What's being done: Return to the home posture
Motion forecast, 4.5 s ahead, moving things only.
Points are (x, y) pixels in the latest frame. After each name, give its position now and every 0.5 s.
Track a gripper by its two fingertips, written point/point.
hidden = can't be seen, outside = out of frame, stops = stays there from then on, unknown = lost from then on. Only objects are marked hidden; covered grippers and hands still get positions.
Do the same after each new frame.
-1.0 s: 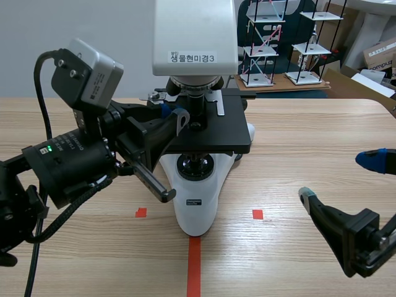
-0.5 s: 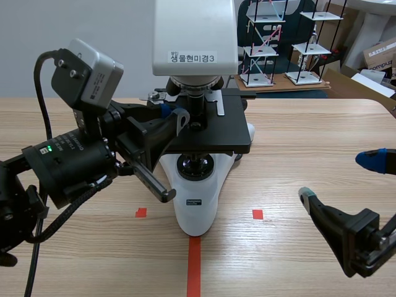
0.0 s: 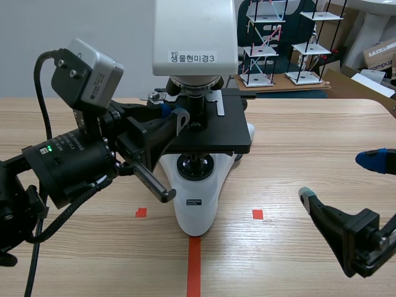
left gripper: (178, 109)/(185, 114) (178, 109)/(185, 114) (128, 132)/(136, 137) (69, 163)/(87, 182) (14, 193)/(42, 238) (0, 201)/(19, 255) stops

